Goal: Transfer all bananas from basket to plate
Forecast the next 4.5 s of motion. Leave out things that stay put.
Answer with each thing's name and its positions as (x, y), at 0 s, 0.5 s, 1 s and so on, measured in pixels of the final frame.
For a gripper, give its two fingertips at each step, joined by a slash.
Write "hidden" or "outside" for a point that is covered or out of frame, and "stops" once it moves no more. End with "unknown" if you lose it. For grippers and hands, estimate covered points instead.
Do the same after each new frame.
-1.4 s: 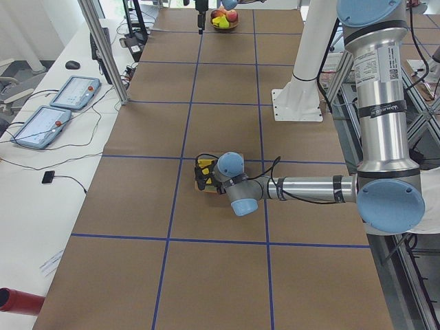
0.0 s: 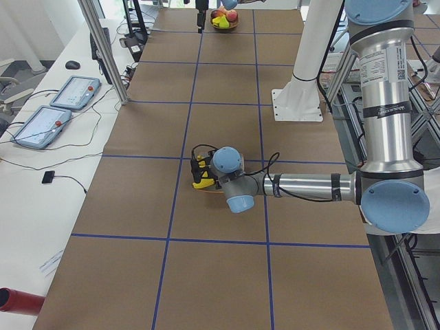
robot's left gripper: (216, 182)/(212, 162) (201, 186)/(200, 163) (181, 209)/(185, 187) (174, 207)/(182, 186) (180, 198)/(189, 178) (183, 198)/(191, 177) (189, 195)/(196, 174) stops
robot's right gripper: (202, 34)/(204, 31) (198, 24)/(201, 20) (203, 13)/(206, 8) (214, 12)/(215, 5) (218, 12)/(219, 6) stops

